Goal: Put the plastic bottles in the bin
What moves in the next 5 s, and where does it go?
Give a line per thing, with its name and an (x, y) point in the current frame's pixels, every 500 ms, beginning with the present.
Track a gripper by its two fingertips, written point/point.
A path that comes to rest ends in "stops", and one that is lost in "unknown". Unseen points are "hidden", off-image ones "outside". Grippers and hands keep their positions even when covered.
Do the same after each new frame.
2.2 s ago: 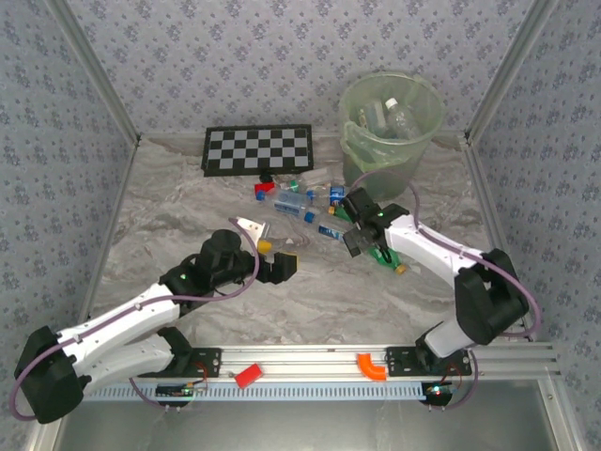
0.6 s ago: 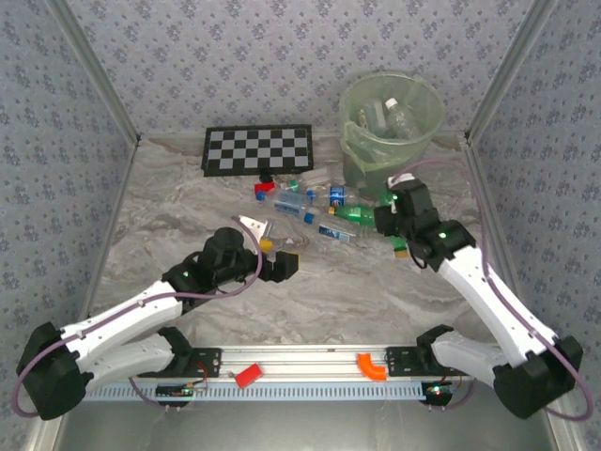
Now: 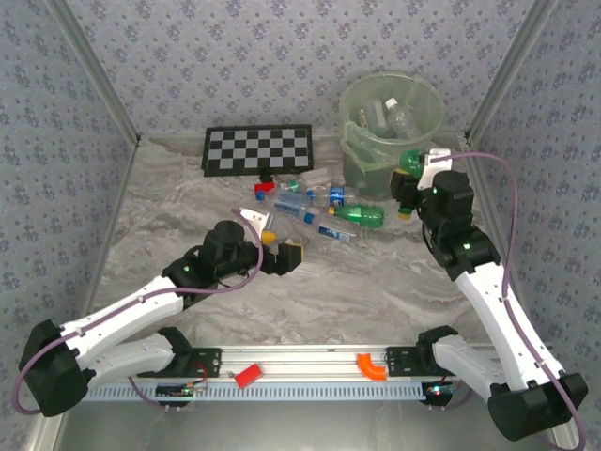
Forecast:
green bottle with yellow cap: (409, 180) (438, 116) (439, 97) (430, 97) (419, 111) (408, 129) (403, 136) stops
robot's left gripper: (275, 237)/(301, 247) (275, 234)/(301, 244) (270, 232)/(297, 242) (267, 232)/(294, 242) (267, 234)/(294, 244) (266, 237)/(292, 246) (265, 238)/(291, 247) (264, 240)/(293, 247) (252, 234)/(281, 230) (247, 211)/(272, 199) (258, 209)/(279, 191)
robot's right gripper: (401, 172)/(420, 172) (430, 110)/(451, 114) (430, 90)/(449, 94) (423, 87)/(442, 90) (415, 104)/(433, 106) (407, 105)/(444, 108) (407, 105)/(444, 108) (379, 147)/(416, 147) (356, 205)/(389, 200) (354, 217)/(386, 213) (355, 216)/(388, 212)

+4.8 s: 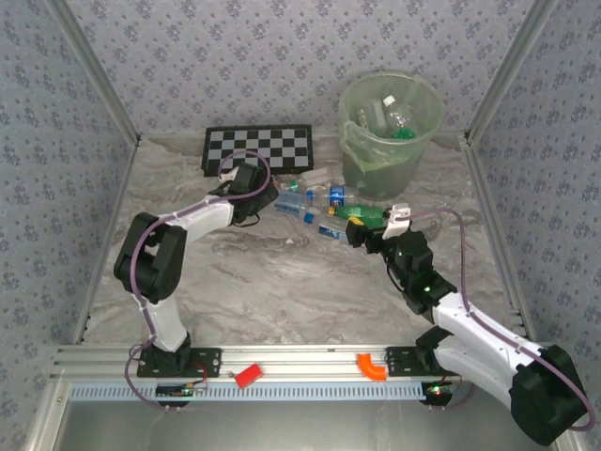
clear water bottle with pale blue label: (288, 203) (288, 203) (288, 206) (285, 211) (293, 176) (318, 120) (343, 88) (362, 89) (363, 109) (361, 113) (361, 114)
robot's left gripper: (246, 208)/(268, 192) (270, 210)/(290, 190) (274, 209)/(287, 193) (265, 211)/(277, 196) (271, 176)/(286, 162) (295, 108)/(317, 103) (332, 73)/(356, 77) (350, 77)/(371, 85) (345, 75)/(378, 90) (348, 79)/(382, 94) (314, 84)/(352, 94)
robot's right gripper: (353, 217)/(386, 212) (355, 216)/(388, 212) (355, 216)/(387, 212) (358, 215)/(391, 212) (380, 214)/(413, 218) (380, 215)/(413, 219) (376, 216)/(410, 220) (375, 217)/(408, 220) (374, 217)/(407, 221) (373, 218)/(406, 221) (363, 220)/(395, 221)

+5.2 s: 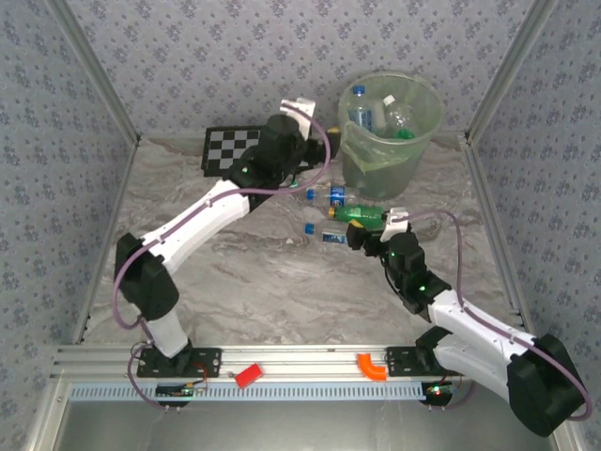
clear bottle with blue and white label: (336, 235) (336, 235) (336, 235) (336, 235) (336, 235) (335, 228) (333, 212) (331, 195) (355, 143) (378, 99) (387, 94)
robot's left gripper: (294, 121)/(331, 130) (240, 185)/(274, 185) (211, 226)/(244, 221) (206, 230)/(238, 224) (195, 232)/(227, 224) (195, 233)/(226, 224) (195, 233)/(226, 224) (196, 233)/(227, 225) (215, 230)/(244, 228) (227, 231)/(255, 232) (227, 231)/(255, 232)
robot's right gripper: (355, 221)/(387, 220) (320, 212)/(352, 198) (301, 221)/(317, 199) (307, 234)/(313, 214) (310, 240)/(314, 219) (310, 239)/(313, 224) (305, 226)/(306, 217) (295, 176)/(301, 167) (332, 107)/(342, 101) (382, 63)/(395, 62) (393, 54)/(405, 55)

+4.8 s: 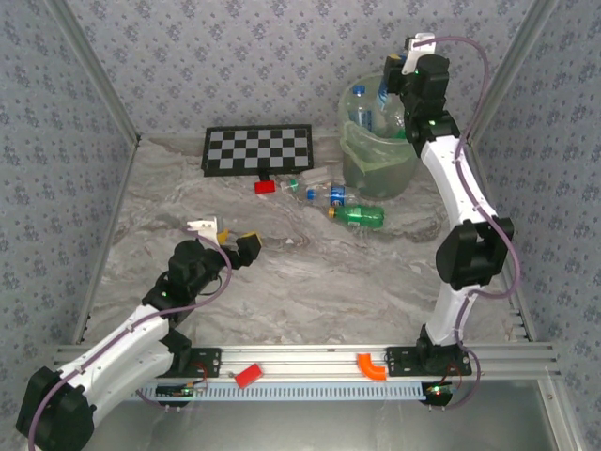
clear bottle with blue and white label: (388, 95) (386, 92) (386, 107) (391, 108) (391, 110) (387, 112) (389, 120) (391, 128) (389, 133) hidden hidden
robot's right gripper: (395, 58)/(407, 58) (390, 50)/(405, 51) (382, 62)/(405, 62) (392, 61)/(409, 61) (399, 64)/(410, 63) (393, 62)/(403, 63) (396, 72)/(406, 72) (390, 87)/(400, 87) (376, 99)/(399, 98) (378, 79)/(414, 78) (366, 116)/(402, 114)

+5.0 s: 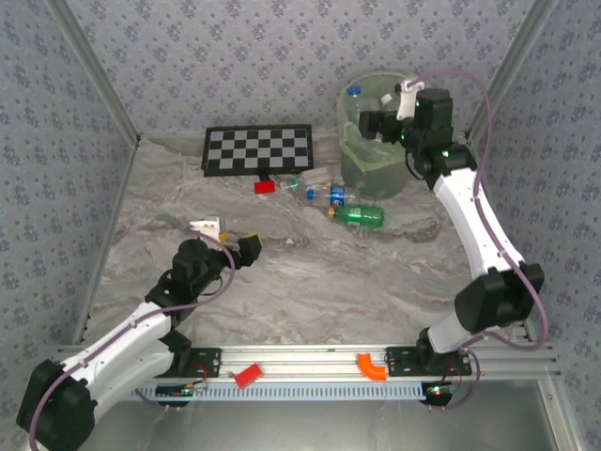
green bottle with yellow cap: (358, 215) (358, 215) (358, 215) (358, 215) (354, 214) (348, 214) (347, 216) (360, 219) (400, 182) (438, 126) (433, 99)
robot's left gripper: (227, 232)/(256, 234) (238, 225)/(268, 225) (269, 207)/(298, 208) (274, 223)/(302, 227) (272, 218)/(300, 223) (271, 219)/(299, 224) (271, 218)/(299, 224) (270, 219)/(298, 225) (279, 223)/(306, 232) stops
robot's right gripper: (366, 115)/(402, 113) (363, 174)/(398, 169) (364, 212)/(392, 218) (372, 206)/(386, 226) (373, 205)/(378, 227) (366, 193)/(370, 215) (354, 202)/(366, 220) (366, 207)/(375, 221) (420, 175)/(434, 187) (444, 104)/(466, 112) (439, 67)/(462, 70)

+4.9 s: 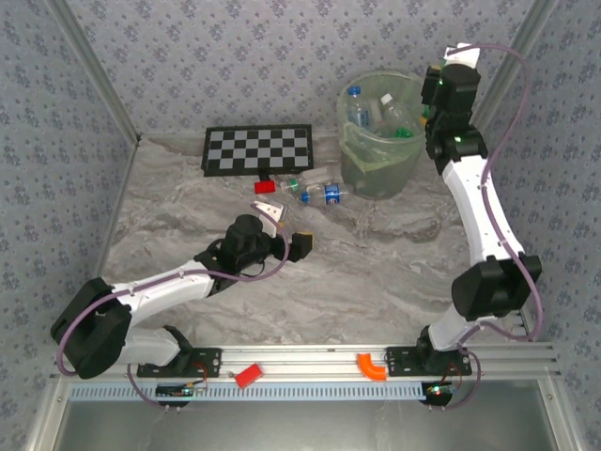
green bottle with yellow cap: (436, 99) (421, 101) (409, 108) (403, 111) stops
robot's left gripper: (283, 224)/(310, 234) (283, 224)/(310, 234) (283, 224)/(310, 235) (283, 226)/(310, 236) (269, 221)/(299, 227) (242, 217)/(274, 216) stops
robot's right gripper: (443, 70)/(466, 74) (419, 84)/(440, 82) (408, 93)/(445, 85) (415, 89)/(457, 87) (379, 128)/(420, 126) (325, 177)/(361, 175) (311, 194)/(340, 205) (298, 169)/(325, 180) (308, 167)/(332, 182) (308, 162)/(330, 176) (306, 167)/(330, 174)

